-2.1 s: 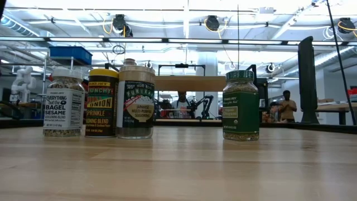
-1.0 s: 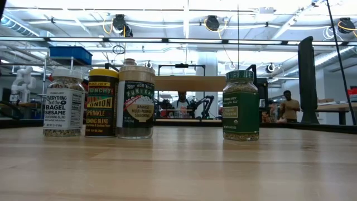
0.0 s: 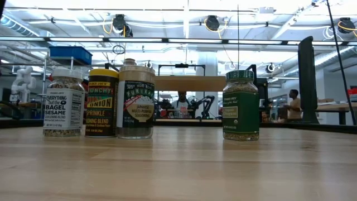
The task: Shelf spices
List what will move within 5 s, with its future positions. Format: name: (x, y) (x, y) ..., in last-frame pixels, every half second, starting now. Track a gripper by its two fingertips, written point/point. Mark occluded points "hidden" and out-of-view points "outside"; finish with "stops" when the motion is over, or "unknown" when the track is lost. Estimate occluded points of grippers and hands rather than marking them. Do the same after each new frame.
black-capped spice jar with blue label: hidden hidden (171, 10) (163, 30) (157, 45) (153, 56) (151, 61) (151, 63) (152, 62) stops
robot's left gripper: outside outside outside (163, 28)/(164, 22) (160, 41)/(161, 35) (156, 50)/(157, 44) (154, 51)/(155, 46) (156, 57)/(157, 52) (151, 56)/(152, 51) (150, 50)/(152, 45) (152, 50)/(153, 45)

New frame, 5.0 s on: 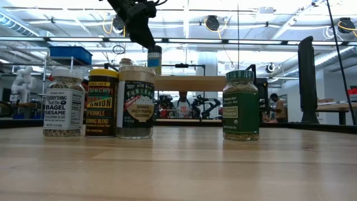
black-capped spice jar with blue label: (155, 61) (155, 62) (155, 62) (155, 62) (146, 61) (142, 60) stops
robot's left gripper: (152, 50)/(153, 45) (155, 51)/(156, 45) (156, 56)/(157, 52) (156, 56)/(157, 52) (151, 56)/(152, 51) (145, 53)/(145, 48) (145, 53)/(146, 47) (145, 35)/(146, 29) outside outside outside
robot's right gripper: outside outside outside outside outside outside outside outside outside outside (239, 48)/(248, 61)

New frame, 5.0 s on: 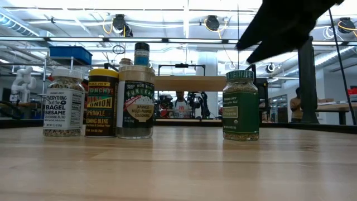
green oregano jar: (241, 106) (241, 106) (241, 105) (242, 105) (232, 87) (215, 57) (198, 27) (184, 27) (171, 46) (164, 56) (164, 57)
robot's right gripper: (239, 48)/(248, 61) (233, 73)/(244, 79) (226, 95)/(241, 100) (225, 95)/(237, 99) (225, 85)/(234, 89) (213, 57)/(220, 66) (193, 20)/(198, 31) (176, 6)/(180, 13) (166, 38)/(169, 41) (160, 46)/(162, 49) (160, 47)/(161, 50)

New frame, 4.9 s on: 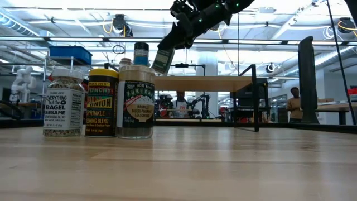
robot's left gripper: outside outside outside outside outside outside outside outside (82, 27)/(57, 11) (78, 62)/(52, 62) (84, 80)/(59, 81)
robot's right gripper: (160, 47)/(161, 50) (159, 50)/(162, 53) (157, 46)/(159, 49) (162, 17)/(165, 20) (172, 53)/(175, 57) (167, 64)/(169, 66) (168, 63)/(170, 65) (192, 36)/(191, 41) outside/(194, 3) outside outside

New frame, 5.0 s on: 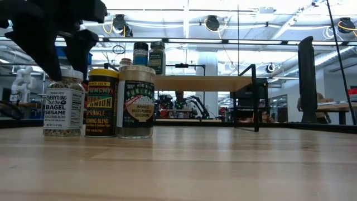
white bagel seasoning jar: (64, 103) (57, 90) (51, 77) (101, 3) (122, 8) (135, 13) (136, 14) (136, 15) (152, 13) (165, 13) (173, 17)
robot's left gripper: (84, 80)/(59, 81) (77, 89)/(59, 89) (64, 67)/(46, 60) outside outside (134, 9)/outside (135, 5)/outside (136, 6)/outside outside outside outside
robot's right gripper: outside outside outside outside outside outside/(144, 15) (129, 8)/(139, 21) (131, 10)/(137, 18) (140, 19)/(145, 26) outside (171, 15)/(172, 22)

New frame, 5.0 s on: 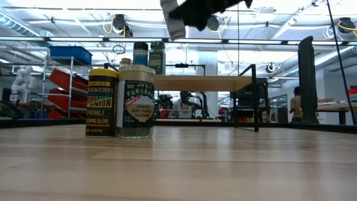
white bagel seasoning jar: (173, 17) (178, 38) (180, 52) (181, 58) (183, 59) (186, 60) (189, 60) stops
robot's left gripper: outside outside outside outside outside outside outside (128, 6)/outside (118, 36)/(111, 21) (123, 42)/(117, 28) (123, 42)/(117, 28)
robot's right gripper: (171, 15)/(172, 22) (177, 45)/(179, 49) (176, 55)/(178, 58) (178, 59)/(180, 63) (179, 59)/(181, 63) (182, 62)/(183, 66) (183, 62)/(184, 66) (192, 51)/(193, 57) (205, 30)/(206, 37) (189, 59)/(190, 61) (189, 63)/(190, 63)

